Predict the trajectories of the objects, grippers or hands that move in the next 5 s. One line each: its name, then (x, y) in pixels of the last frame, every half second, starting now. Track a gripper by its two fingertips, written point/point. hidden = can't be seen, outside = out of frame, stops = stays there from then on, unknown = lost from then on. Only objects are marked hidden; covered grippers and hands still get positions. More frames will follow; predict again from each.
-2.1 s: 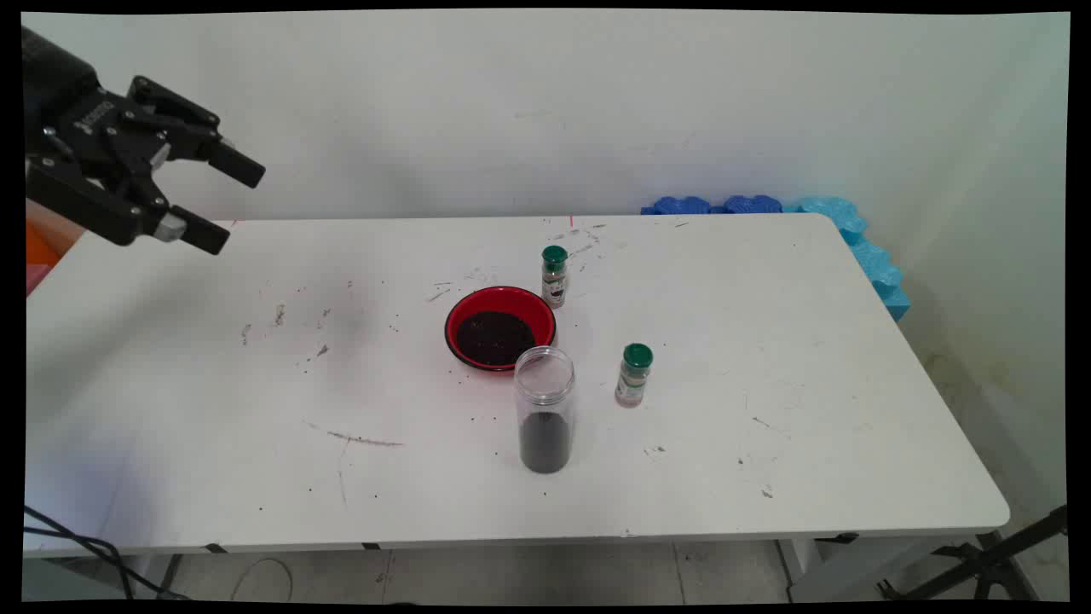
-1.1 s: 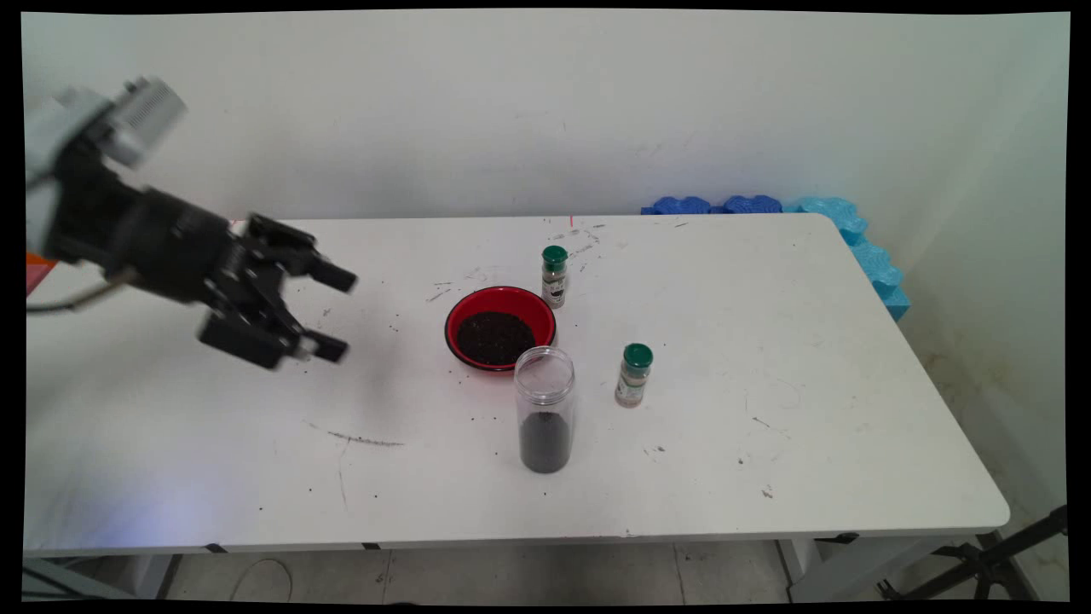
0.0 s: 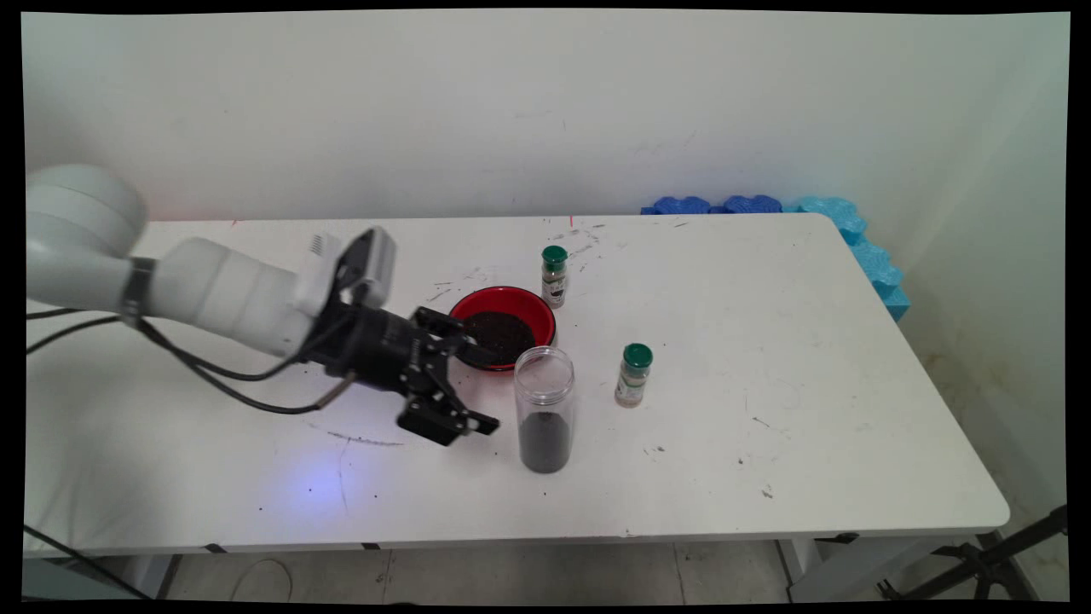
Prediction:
clear plastic jar: (545, 409) (545, 409) (545, 409) (527, 390) (509, 370) (492, 349) (480, 318) (479, 301) (495, 301) (510, 301) (519, 300)
black two-finger gripper: (498, 426)/(494, 358) (535, 439)/(527, 367) (554, 442)/(547, 375) (537, 420)/(532, 361) (520, 399)/(517, 346) (505, 373)/(502, 330) (499, 327)/(492, 306) (501, 302)/(489, 298) (516, 295)/(498, 302) (529, 284)/(502, 308) (536, 275)/(504, 311)

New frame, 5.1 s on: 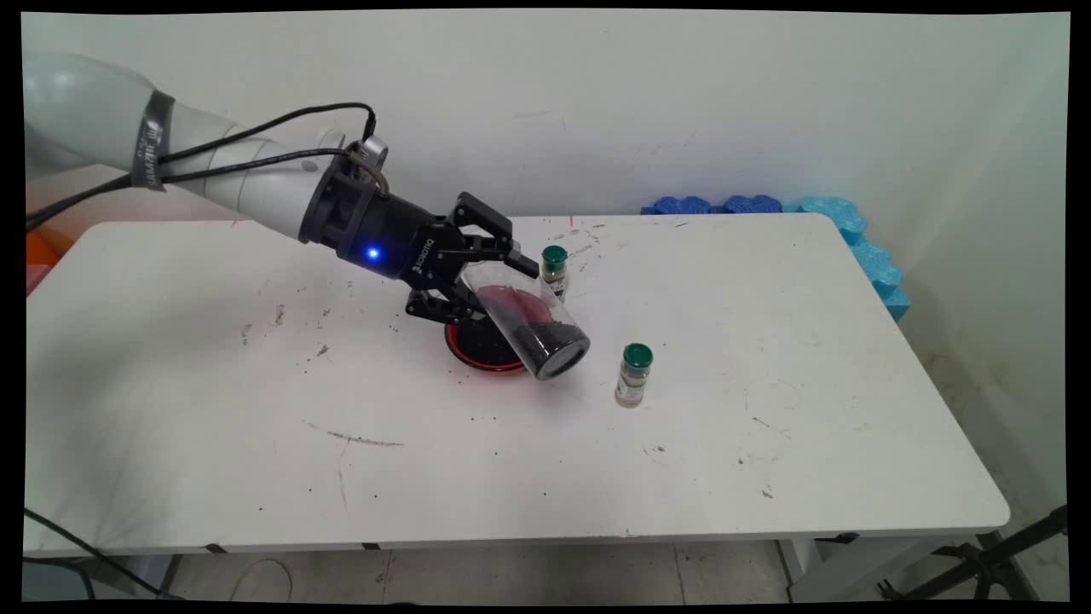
clear plastic jar: (522, 300) (530, 298) (537, 293) (539, 285) (539, 276) (541, 269) (546, 260) (553, 248) (558, 234) (560, 221) (561, 211)
black two-finger gripper: (537, 273)/(505, 312) (543, 267)/(511, 315) (545, 258)/(517, 314) (545, 252)/(524, 310) (543, 247)/(530, 304) (543, 243)/(536, 298) (546, 235)/(544, 288) (551, 225)/(553, 275) (554, 214)/(559, 264) (556, 204)/(561, 253) (556, 197)/(563, 243)

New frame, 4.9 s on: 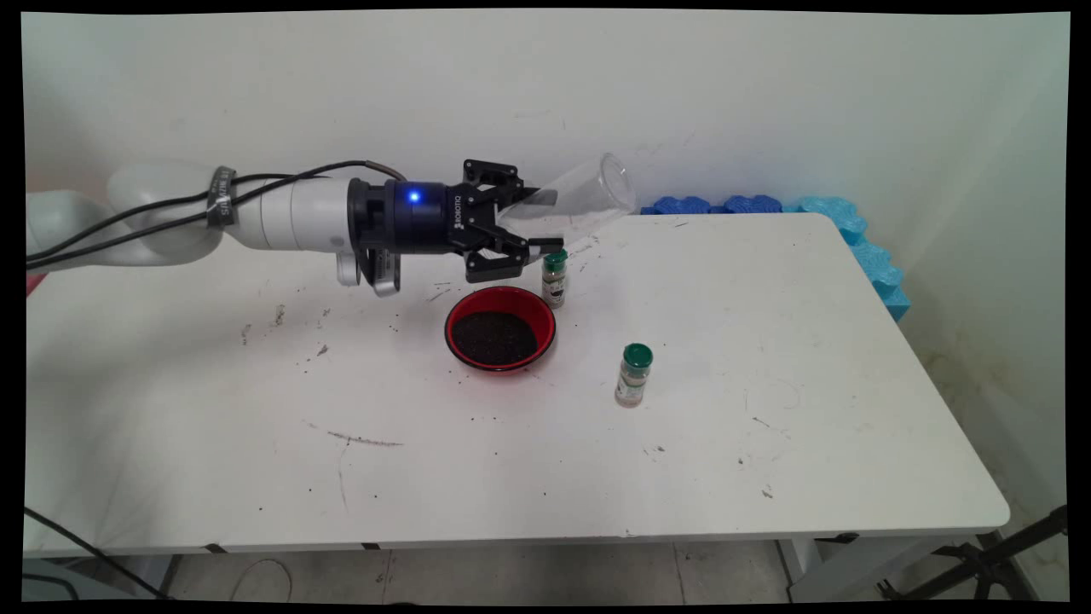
clear plastic jar: (561, 211) (558, 206) (556, 207) (554, 211) (551, 229) (546, 253) (538, 261) (529, 261) (520, 261) (521, 272) (527, 285)
black two-finger gripper: (556, 198)/(563, 244) (553, 195)/(561, 240) (552, 196)/(559, 241) (551, 198)/(556, 245) (549, 207)/(550, 261) (549, 221)/(540, 280) (546, 233)/(531, 281) (543, 242)/(525, 274) (539, 251)/(518, 266) (542, 275)/(529, 271) (546, 301)/(537, 279)

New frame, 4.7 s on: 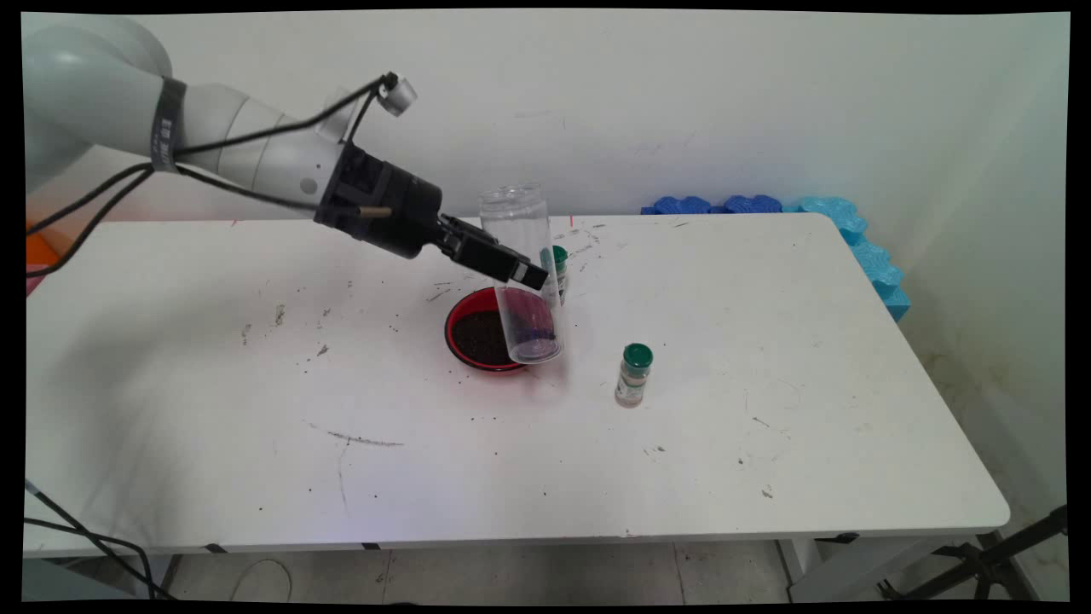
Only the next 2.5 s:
clear plastic jar: (523, 275) (528, 291) (530, 318) (533, 347) (535, 370) (534, 381)
black two-finger gripper: (544, 281)/(534, 271) (547, 310)/(538, 282) (548, 341)/(541, 307) (549, 373)/(543, 333) (549, 396)/(544, 351) (549, 407)/(543, 361)

